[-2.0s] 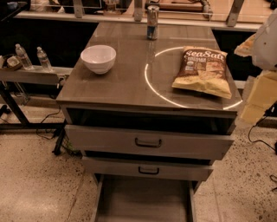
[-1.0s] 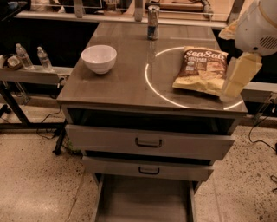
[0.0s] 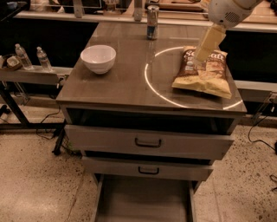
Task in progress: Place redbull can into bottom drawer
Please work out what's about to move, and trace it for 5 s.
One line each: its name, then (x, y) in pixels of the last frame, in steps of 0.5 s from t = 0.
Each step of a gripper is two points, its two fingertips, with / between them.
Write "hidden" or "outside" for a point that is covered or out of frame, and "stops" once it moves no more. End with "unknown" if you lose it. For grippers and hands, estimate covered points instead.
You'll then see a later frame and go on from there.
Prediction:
blue and silver Red Bull can: (152, 23) (152, 23) (152, 23) (152, 23) (152, 23) (153, 23) (154, 22) (153, 22) (152, 23) (152, 23) (147, 19)
robot gripper with yellow fingers: (196, 63)/(201, 4) (178, 57)/(196, 7) (166, 51)/(188, 9) (157, 46)/(180, 10) (145, 41)/(169, 11) (139, 34)/(160, 12) (132, 29)/(155, 12) (131, 27)/(152, 13) (135, 26)/(151, 15) (141, 24)/(151, 18) (139, 20)/(146, 15)

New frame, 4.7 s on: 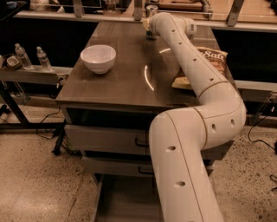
blue and silver Red Bull can: (151, 23) (144, 18) (137, 13) (134, 11) (133, 10) (135, 15) (137, 27) (140, 36) (140, 39) (152, 62) (169, 91)
robot gripper with yellow fingers: (143, 24)/(151, 19) (136, 18)/(144, 13) (129, 12)/(137, 7) (124, 8)/(133, 4) (123, 8)/(131, 3) (124, 14)/(132, 8) (127, 28)/(135, 20) (129, 38)/(137, 29) (129, 41)/(138, 31) (140, 65)/(148, 53) (157, 95)/(164, 81)

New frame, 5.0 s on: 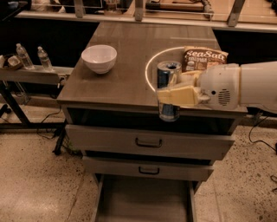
blue and silver Red Bull can: (169, 91) (164, 97) (160, 128) (156, 165) (153, 175) (150, 177) (145, 181) (143, 184) (142, 190) (140, 195) (137, 198)
robot gripper with yellow fingers: (157, 95)/(164, 81) (153, 100)/(159, 87) (149, 134)/(155, 118) (146, 174)/(151, 155) (144, 183)/(149, 164) (141, 186)/(146, 168) (138, 189)/(142, 172) (138, 192)/(140, 176) (137, 198)/(139, 182) (135, 204)/(137, 189) (132, 206)/(134, 191)

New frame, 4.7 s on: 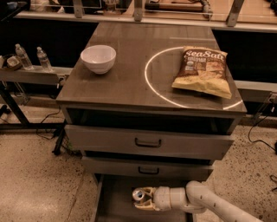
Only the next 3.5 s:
blue and silver Red Bull can: (139, 197) (135, 199) (132, 200) (129, 202) (128, 205) (126, 208) (128, 211) (128, 211)
robot gripper with yellow fingers: (135, 206)/(136, 191) (131, 206)/(133, 192) (128, 206)/(130, 192) (126, 208)/(127, 194) (124, 211)/(125, 197) (123, 214)/(123, 200) (122, 220)/(123, 201) (134, 220)/(136, 190)

